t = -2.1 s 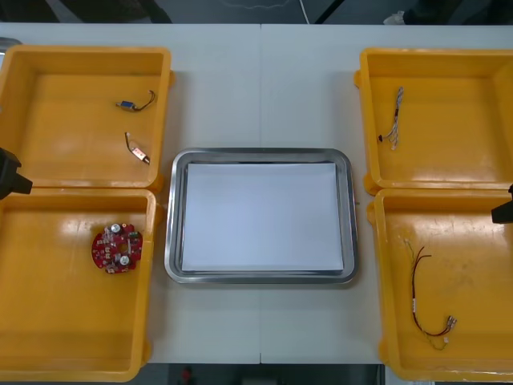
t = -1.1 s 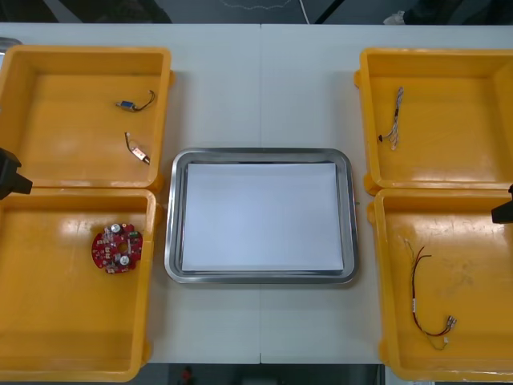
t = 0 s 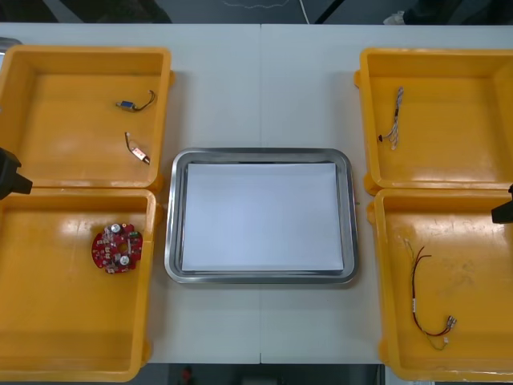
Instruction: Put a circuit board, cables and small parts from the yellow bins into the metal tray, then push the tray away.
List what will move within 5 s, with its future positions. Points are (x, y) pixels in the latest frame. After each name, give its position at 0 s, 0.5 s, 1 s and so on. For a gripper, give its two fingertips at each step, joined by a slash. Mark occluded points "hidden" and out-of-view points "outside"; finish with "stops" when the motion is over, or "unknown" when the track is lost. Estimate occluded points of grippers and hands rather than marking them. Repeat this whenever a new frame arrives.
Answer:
round red circuit board: (117, 248) (117, 248) (117, 248) (117, 248) (117, 248) (117, 248) (117, 248) (117, 248) (117, 248) (117, 248) (104, 244)
red, black and yellow cable: (423, 300) (423, 300) (423, 300) (423, 300) (423, 300) (423, 300) (423, 300) (423, 300) (423, 300) (429, 297) (464, 281)
robot's left gripper: (28, 190)/outside (28, 190)/outside (32, 192)/(2, 191) (46, 208)/(23, 198) (67, 233)/(50, 214) (100, 253)/(89, 230) (120, 260)/(109, 236) (131, 268)/(121, 245) (136, 274)/(126, 251) (135, 265)/(132, 258) (118, 260)/(115, 253)
robot's right gripper: (493, 218)/outside (493, 218)/outside (492, 223)/outside (486, 257)/outside (457, 269)/(490, 273) (424, 284)/(454, 287) (407, 296)/(434, 298) (402, 311)/(428, 313) (407, 310)/(418, 311) (415, 308)/(416, 308) (459, 295)/(460, 295)

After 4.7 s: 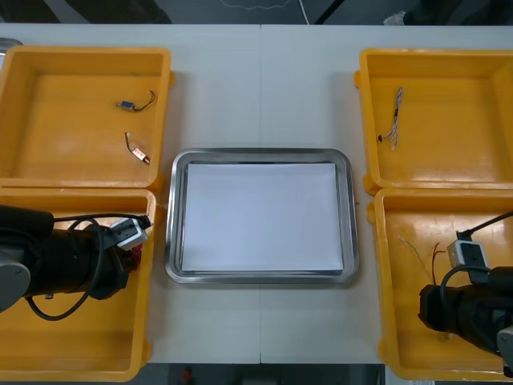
round red circuit board: (117, 248) (95, 241) (94, 229) (150, 223) (197, 232) (209, 242) stops
red, black and yellow cable: (438, 294) (480, 272) (503, 249) (496, 224) (489, 213) (489, 213) (490, 213) (455, 211) (393, 213) (324, 222) (296, 233)
robot's left gripper: (135, 265)/(132, 257) (103, 252)/(99, 244) (106, 253)/(103, 244) (168, 230)/(165, 221) (224, 240)/(219, 233) (228, 249)/(223, 243) (235, 259)/(220, 239) (225, 231)/(206, 212) (196, 172)/(173, 157) (121, 136)/(95, 130) (100, 102)/(73, 102)
robot's right gripper: (434, 304)/(434, 304) (478, 288)/(478, 288) (510, 266)/(510, 266) (500, 237)/(501, 236) (491, 229)/(491, 229) (495, 228)/(496, 228) (496, 228)/(496, 228) (483, 223)/(483, 223) (391, 216)/(391, 215) (315, 231)/(315, 230) (307, 242)/(307, 241)

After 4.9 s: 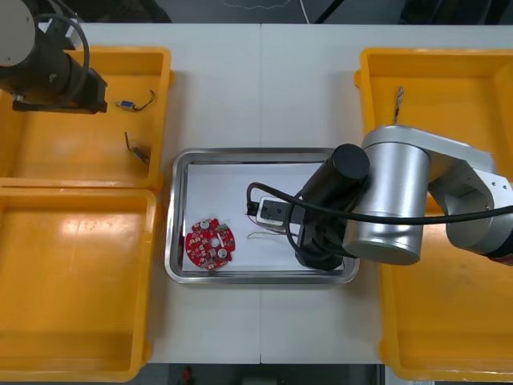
red, black and yellow cable: (297, 232) (290, 240) stops
small blue solenoid with wires: (134, 103) (134, 103) (134, 103) (134, 103) (134, 105) (131, 108) (125, 109) (135, 103) (179, 140) (200, 175) (204, 191)
robot's left gripper: (103, 109)/(76, 108) (105, 85)/(82, 97) (126, 96)/(107, 110) (133, 94)/(113, 106) (138, 100)/(119, 111) (131, 103)/(125, 106) (120, 106)/(113, 110) (133, 92)/(125, 94) (189, 135)/(181, 134) (207, 171)/(200, 169) (215, 184)/(195, 179)
robot's right gripper: (306, 239)/(306, 238) (301, 254)/(302, 251) (298, 260)/(303, 235) (309, 223)/(315, 197) (345, 174)/(358, 146) (385, 124)/(406, 102) (446, 109)/(475, 99) (447, 94)/(478, 94) (413, 92)/(440, 97) (398, 100)/(421, 108) (390, 120)/(411, 128)

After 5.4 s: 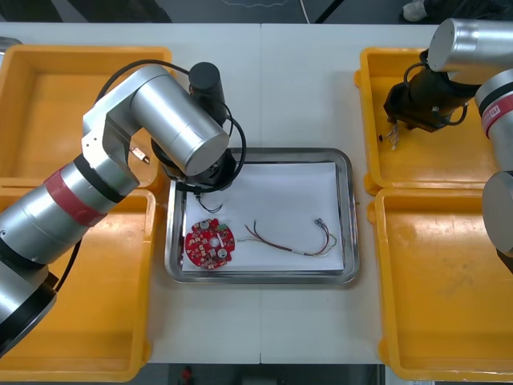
grey twisted cable: (394, 120) (404, 116) (421, 98) (392, 85) (347, 135) (318, 163) (289, 191) stops
small copper-coloured solenoid with wires: (137, 150) (137, 150) (137, 150) (137, 150) (137, 150) (137, 150) (137, 150) (137, 150) (130, 139) (117, 120) (143, 103)
robot's left gripper: (222, 181)/(197, 177) (199, 147)/(172, 147) (142, 122)/(114, 128) (129, 118)/(105, 130) (125, 131)/(104, 145) (135, 130)/(116, 145) (144, 139)/(126, 155) (144, 149)/(135, 156) (143, 147)/(138, 151) (120, 119)/(114, 123) (144, 98)/(136, 101)
robot's right gripper: (392, 122)/(405, 128) (402, 127)/(402, 127) (429, 104)/(429, 104) (397, 81)/(397, 81) (342, 135)/(342, 135) (291, 174)/(291, 174) (294, 187)/(294, 186) (293, 198)/(298, 174) (309, 199)/(316, 174) (322, 147)/(336, 118) (397, 139)/(424, 119)

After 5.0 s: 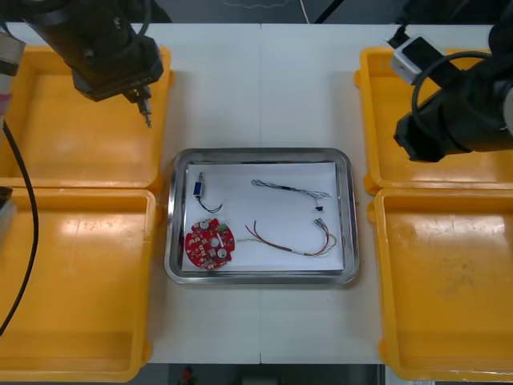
small copper-coloured solenoid with wires: (143, 103) (210, 148) (215, 166) (219, 180) stops
robot's left gripper: (144, 98)/(136, 101) (214, 142)/(207, 142) (225, 175)/(218, 175) (233, 176)/(209, 176) (227, 164)/(199, 164) (172, 145)/(143, 144) (99, 155)/(69, 158) (57, 193)/(26, 197) (47, 230)/(16, 232) (42, 232)/(11, 235) (42, 231)/(11, 234)
robot's right gripper: (397, 139)/(424, 119) (473, 166)/(506, 157) (508, 218)/outside (508, 243)/outside (508, 243)/outside (466, 231)/(494, 220) (384, 241)/(404, 217) (299, 265)/(308, 234) (267, 284)/(267, 254) (266, 296)/(265, 268) (261, 283)/(260, 274)

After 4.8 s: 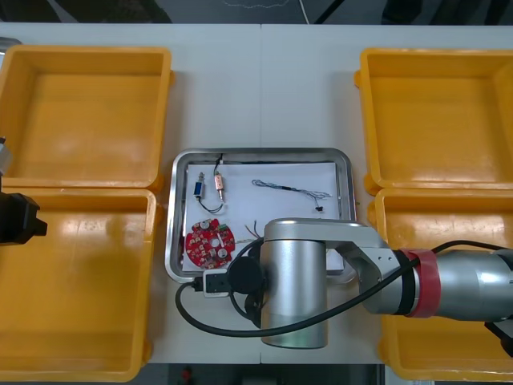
round red circuit board: (209, 244) (208, 241) (206, 225) (211, 204) (212, 178) (208, 152) (208, 130) (208, 114) (211, 108) (214, 103) (214, 103)
red, black and yellow cable: (289, 243) (286, 237) (284, 219) (287, 197) (287, 175) (286, 153) (285, 134) (282, 120) (282, 107) (283, 99) (284, 100)
small blue solenoid with wires: (204, 194) (199, 192) (197, 178) (202, 158) (206, 135) (205, 110) (207, 90) (207, 77) (207, 71) (208, 67) hidden
grey twisted cable: (292, 191) (287, 186) (284, 170) (288, 150) (290, 135) hidden hidden hidden (283, 66) (283, 63) hidden
small copper-coloured solenoid with wires: (218, 178) (214, 176) (211, 163) (216, 144) (220, 123) (220, 98) (222, 78) (222, 65) (222, 59) (221, 55) hidden
metal tray lined with white paper: (261, 216) (258, 211) (256, 195) (259, 173) (261, 150) (259, 127) (260, 107) (258, 94) (259, 85) (259, 79) (260, 79)
robot's right gripper: (263, 293)/(262, 267) (260, 280)/(260, 271) (258, 256)/(257, 249) (265, 234)/(265, 227) (263, 210)/(262, 203) (257, 184)/(257, 178) (256, 161)/(256, 155) (252, 146)/(253, 140) (259, 134)/(259, 128) (261, 135)/(261, 126) (263, 146)/(264, 123)

